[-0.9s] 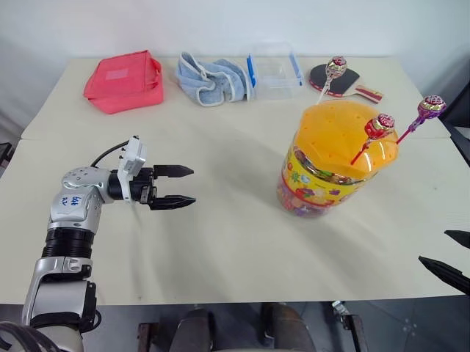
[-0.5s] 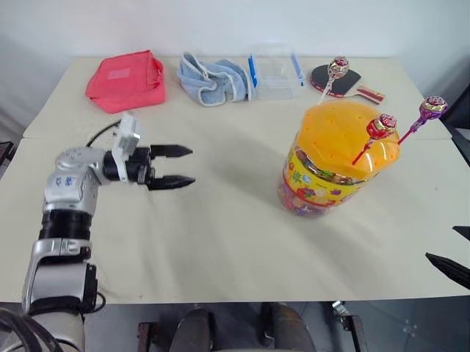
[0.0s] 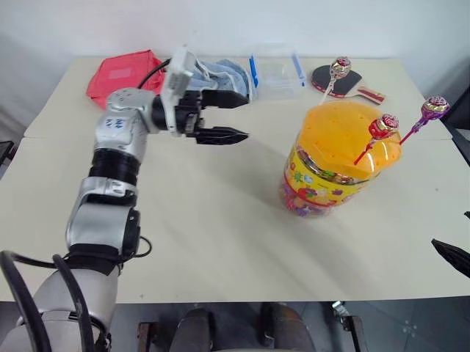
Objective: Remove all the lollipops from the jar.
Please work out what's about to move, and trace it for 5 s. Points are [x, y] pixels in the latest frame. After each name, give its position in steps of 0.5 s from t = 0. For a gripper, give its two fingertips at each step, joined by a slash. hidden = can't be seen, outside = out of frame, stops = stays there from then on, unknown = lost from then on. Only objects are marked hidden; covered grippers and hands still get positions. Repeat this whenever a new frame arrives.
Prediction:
gold-wrapped lollipop with white stick: [334, 77] [338, 78] [338, 78] [344, 56] [267, 102] [191, 148] [162, 165] hidden hidden [163, 164] [163, 164]
red lollipop: [377, 134] [383, 134] [383, 134] [383, 134] [380, 134] [376, 134] [380, 134] [379, 133] [382, 134] [386, 136] [406, 118]
left gripper: [249, 100]/[249, 136] [332, 66]/[349, 92] [339, 81]/[351, 98] [358, 62]/[361, 66] [280, 106]/[283, 110] [202, 150]/[204, 155] [169, 148]/[172, 153] [247, 120]/[243, 148] [340, 123]/[328, 168] [390, 129]/[381, 172] [412, 117]/[413, 133]
right gripper: [463, 213]/[431, 241] [469, 215]/[430, 243] [469, 213]/[436, 240] [469, 205]/[433, 232] [468, 197]/[430, 226] [465, 189]/[428, 219] [464, 187]/[428, 217] [465, 189]/[428, 218] [469, 192]/[430, 221] [469, 196]/[429, 225] [469, 192]/[432, 221]

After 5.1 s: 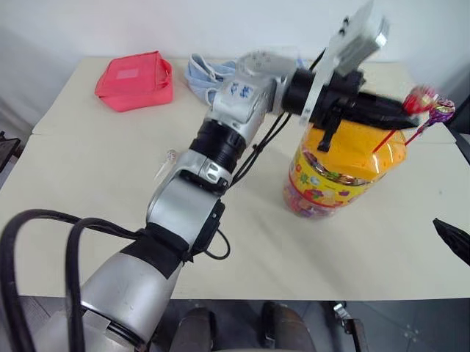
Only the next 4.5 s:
red lollipop: [411, 113] [286, 54] [153, 197] [182, 227] stops
purple lollipop: [427, 115] [427, 115] [427, 115] [427, 115] [427, 115] [424, 115] [425, 104] [460, 142] [445, 189] [421, 179]
left gripper: [416, 114]/[419, 123] [287, 58]/[289, 64] [155, 197]/[158, 202] [156, 205]/[160, 212] [208, 134]/[205, 162] [233, 109]/[225, 147] [237, 110]/[227, 150] [238, 112]/[226, 152] [233, 121]/[222, 159] [225, 135]/[218, 168]
right gripper: [469, 191]/[433, 220] [469, 188]/[434, 218] [459, 176]/[423, 205] [451, 177]/[418, 207] [439, 146]/[408, 171] [425, 122]/[392, 137] [406, 105]/[396, 111] outside [437, 194]/[430, 196] [426, 200]/[403, 202]

